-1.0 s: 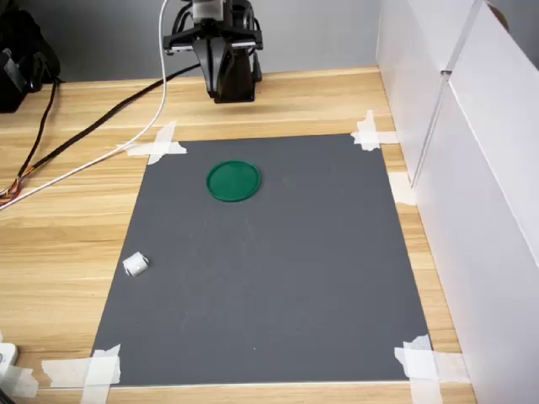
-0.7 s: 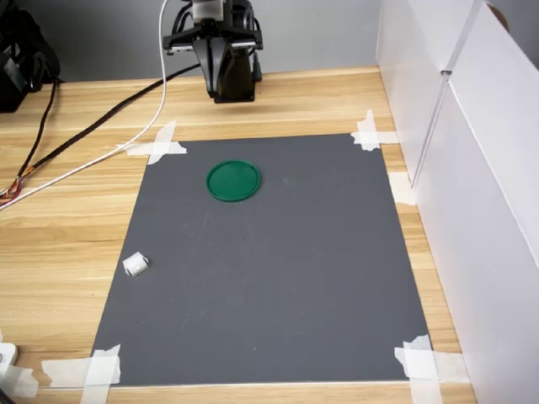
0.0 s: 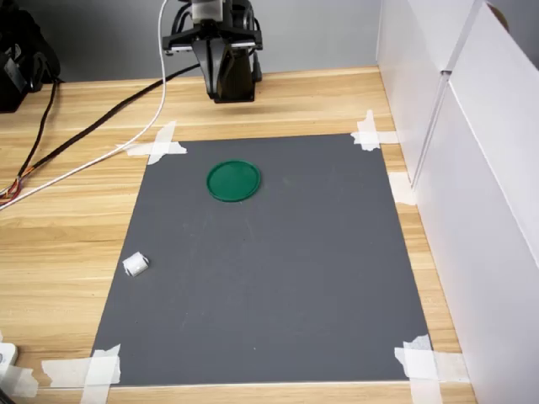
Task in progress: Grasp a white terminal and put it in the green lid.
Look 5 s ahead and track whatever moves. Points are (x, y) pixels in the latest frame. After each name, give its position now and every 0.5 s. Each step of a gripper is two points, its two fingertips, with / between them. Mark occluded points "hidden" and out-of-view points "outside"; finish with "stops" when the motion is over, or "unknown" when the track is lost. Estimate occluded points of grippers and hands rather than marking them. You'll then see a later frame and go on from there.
white terminal: (136, 264) (136, 264) (136, 264) (136, 264) (136, 264) (136, 264) (136, 264) (136, 264) hidden hidden (134, 244)
gripper: (216, 98)/(216, 98) (207, 109)/(207, 109) (206, 132)/(206, 132) (212, 164)/(212, 164) (222, 187)/(193, 204) (178, 207)/(131, 235) (155, 234)/(105, 263) (154, 241)/(108, 264) (157, 250)/(117, 272) (143, 257)/(120, 270) (135, 238)/(109, 251)

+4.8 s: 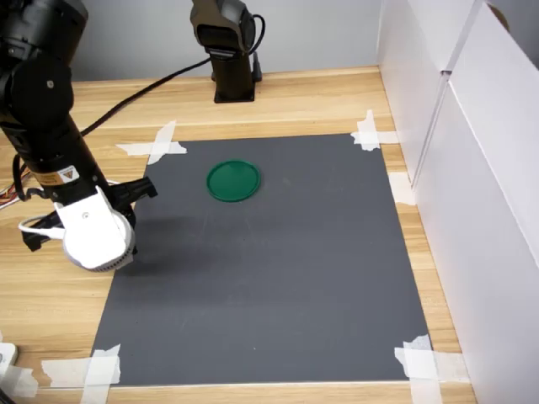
white terminal: (121, 258) (152, 224) (214, 180) (221, 174) (228, 167) (228, 171) (227, 175) stops
gripper: (135, 248)/(110, 261) (166, 215)/(142, 230) (219, 173)/(200, 189) (225, 156)/(211, 171) (237, 159)/(226, 173) (233, 158)/(212, 183) (231, 153)/(207, 171) (220, 119)/(219, 119) (191, 44)/(191, 44) (200, 16)/(200, 16) (211, 42)/(211, 42)

